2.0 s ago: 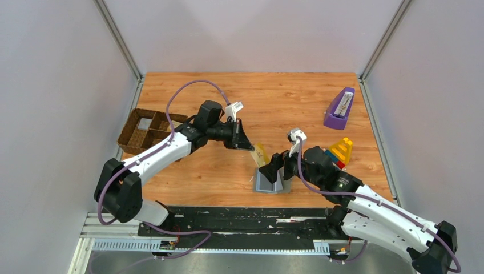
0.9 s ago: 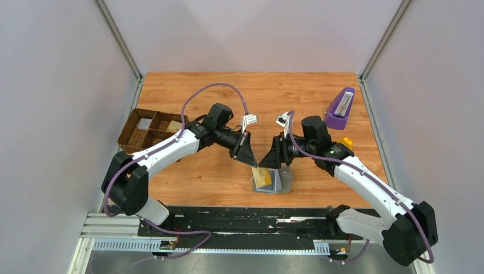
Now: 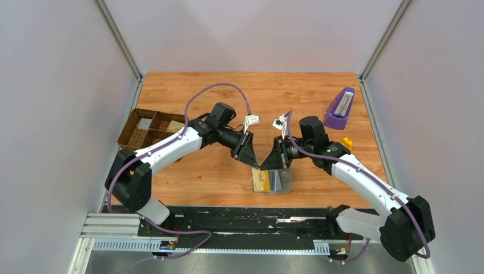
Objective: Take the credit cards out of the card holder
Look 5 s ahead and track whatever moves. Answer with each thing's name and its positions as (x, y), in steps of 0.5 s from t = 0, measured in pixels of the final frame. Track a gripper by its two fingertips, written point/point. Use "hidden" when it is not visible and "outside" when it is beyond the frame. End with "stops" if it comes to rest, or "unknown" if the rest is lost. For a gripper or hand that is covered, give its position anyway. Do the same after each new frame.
yellow credit card: (261, 180) (263, 145) (272, 128) (277, 123) (277, 123) (268, 121) (223, 110) (234, 133) (244, 143) (245, 140) (244, 132)
robot's left gripper: (256, 165)/(258, 166) (245, 137)/(250, 137) (249, 130)/(252, 127) (262, 129)/(264, 127) (267, 126)/(267, 125) (261, 121)/(261, 121) (215, 110)/(215, 110) (225, 130)/(225, 130) (236, 139)/(236, 139) (236, 138)/(236, 138) (231, 133)/(233, 132)
robot's right gripper: (260, 167)/(260, 167) (268, 136)/(268, 136) (284, 123)/(284, 123) (291, 119)/(291, 119) (290, 120)/(290, 120) (290, 123)/(290, 128) (296, 131)/(300, 139) (259, 130)/(270, 129) (254, 140)/(258, 137) (255, 141)/(255, 141) (254, 134)/(254, 134)

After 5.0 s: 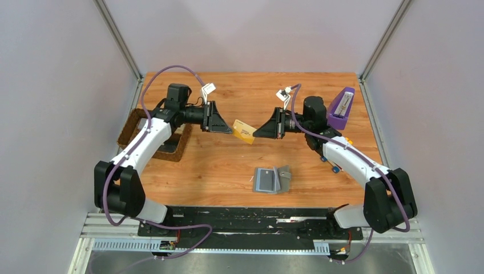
yellow credit card: (244, 132) (244, 125) (225, 121) (194, 120) (177, 119) (175, 119) (176, 120) (177, 121) stops
robot's left gripper: (230, 132)/(232, 131) (232, 124)/(232, 124) (210, 113)/(210, 113) (180, 118)/(180, 118) (166, 116)/(166, 116) (167, 117)/(167, 117) (169, 117)/(169, 117) (171, 121)/(171, 121) (172, 122)/(172, 122) (171, 126)/(173, 124) (165, 124)/(171, 120)
robot's right gripper: (254, 133)/(254, 133) (254, 128)/(254, 128) (256, 130)/(260, 131) (260, 142)/(267, 141) (260, 143)/(267, 143) (260, 143)/(267, 143) (260, 141)/(268, 141) (260, 139)/(268, 138) stops

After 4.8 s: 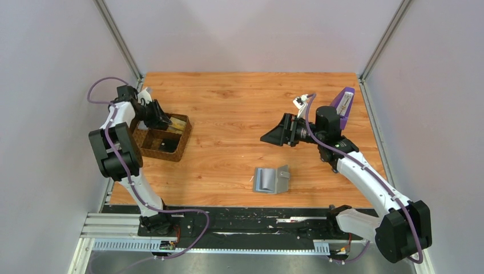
robot's left gripper: (168, 126)/(172, 123) (164, 122)/(172, 117) (194, 118)/(203, 117) (210, 144)/(217, 143) (226, 152)/(232, 152) (256, 170)/(260, 170) (256, 171)/(261, 171) (255, 170)/(260, 170) (242, 164)/(247, 164) stops
robot's right gripper: (262, 138)/(271, 137) (265, 138)/(276, 141) (256, 167)/(271, 169) (258, 178)/(273, 180) (265, 179)/(272, 180) (269, 181)/(276, 182) (275, 181)/(279, 182) (269, 172)/(279, 174) (251, 178)/(259, 178) (253, 180)/(265, 180) (259, 179)/(272, 179)

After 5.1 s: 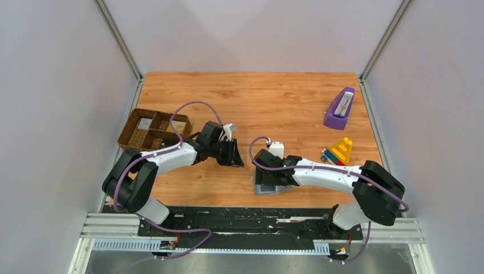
robot's left gripper: (240, 166)/(244, 165) (240, 167)/(244, 166) (240, 167)/(244, 167) (240, 167)/(244, 167) (240, 167)/(244, 167) (242, 169)/(246, 169) (242, 169)/(246, 169) (249, 173)/(253, 173) stops

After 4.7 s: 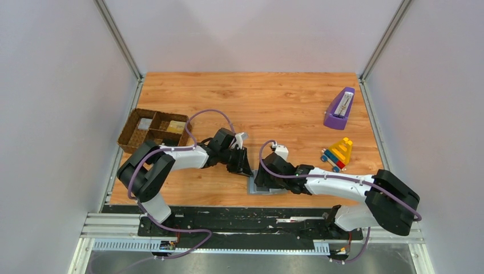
robot's left gripper: (250, 175)/(253, 175) (251, 176)/(254, 176) (253, 177)/(256, 177) (256, 176)/(259, 176) (256, 176)/(259, 176) (255, 178)/(257, 178) (253, 177)/(256, 177) (255, 176)/(258, 176) (251, 177)/(255, 177) (267, 174)/(270, 175) (270, 178)/(273, 179)
robot's right gripper: (257, 181)/(267, 182) (255, 181)/(266, 182) (253, 181)/(267, 182) (255, 180)/(266, 180) (260, 178)/(269, 179) (268, 177)/(275, 178) (281, 176)/(288, 177) (265, 173)/(269, 173) (277, 183)/(281, 183) stops

